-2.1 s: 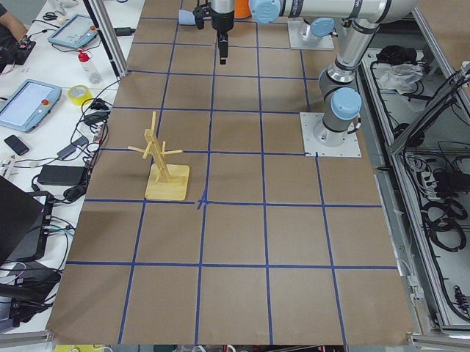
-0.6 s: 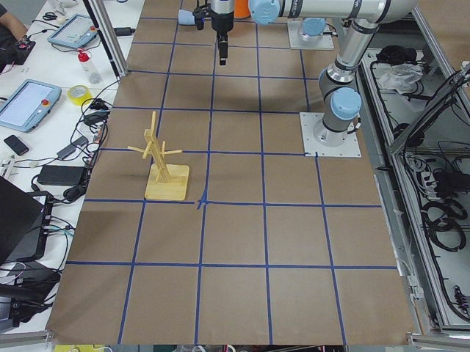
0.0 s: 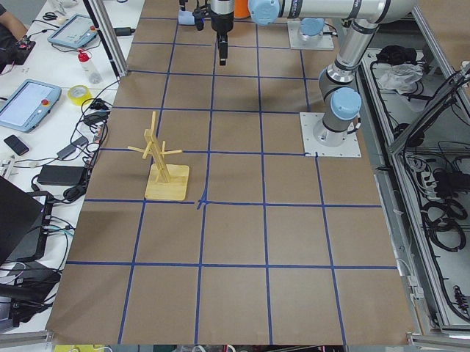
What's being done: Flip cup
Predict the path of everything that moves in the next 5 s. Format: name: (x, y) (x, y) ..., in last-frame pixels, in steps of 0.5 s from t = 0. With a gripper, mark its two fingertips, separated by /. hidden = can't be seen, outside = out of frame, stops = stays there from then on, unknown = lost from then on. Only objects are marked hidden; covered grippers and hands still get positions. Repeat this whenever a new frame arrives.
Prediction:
light blue cup: (187, 18) (187, 18) (187, 17) (188, 20) (190, 32) (192, 45) (199, 56) (207, 67) (208, 72) (208, 76) (207, 80)
robot's left gripper: (223, 66)/(221, 52) (223, 67)/(221, 52) (223, 66)/(221, 52) (223, 66)/(221, 52) (222, 66)/(221, 52) (222, 66)/(219, 52) (221, 67)/(219, 53) (219, 74)/(216, 59) (219, 79)/(215, 64) stops
robot's right gripper: (185, 16)/(188, 8) (184, 25)/(187, 17) (185, 28)/(187, 20) (183, 24)/(184, 17) (185, 35)/(180, 28) (197, 56)/(189, 49) (209, 67)/(196, 62) (220, 73)/(205, 73) (220, 79)/(206, 79) (219, 83)/(205, 82) (219, 75)/(202, 73)

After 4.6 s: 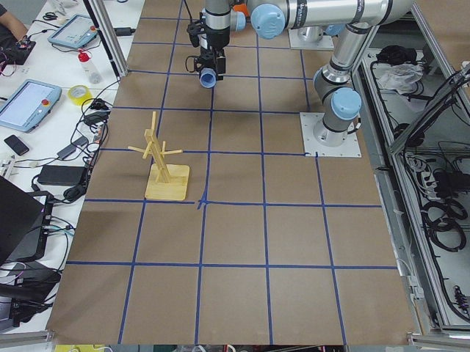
light blue cup: (208, 77) (206, 80) (205, 83) (205, 83) (205, 83) (205, 83) (205, 83) (203, 83) (199, 83) (196, 84) (186, 89)
robot's left gripper: (220, 80)/(216, 65) (220, 81)/(216, 65) (220, 81)/(216, 66) (216, 86)/(212, 70) (211, 87)/(208, 69) (207, 85)/(204, 66) (202, 88)/(201, 70) (204, 89)/(204, 72) (204, 83)/(203, 73) (196, 78)/(196, 77) (190, 78)/(190, 77)
robot's right gripper: (219, 83)/(205, 82) (218, 72)/(202, 69) (216, 44)/(200, 41) (220, 12)/(206, 9) outside outside outside stops

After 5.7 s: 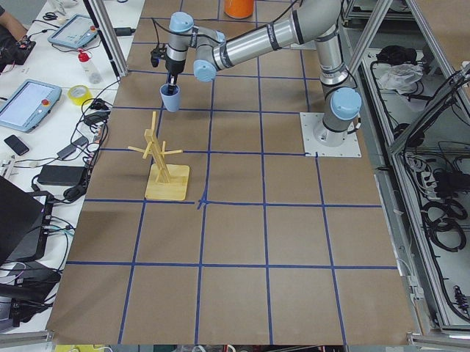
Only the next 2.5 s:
light blue cup: (170, 98) (173, 109) (175, 116) stops
robot's left gripper: (171, 93)/(171, 92) (173, 107)/(173, 106) (176, 113)/(176, 112) (177, 111)/(178, 99) (193, 86)/(192, 72) (210, 71)/(207, 57)

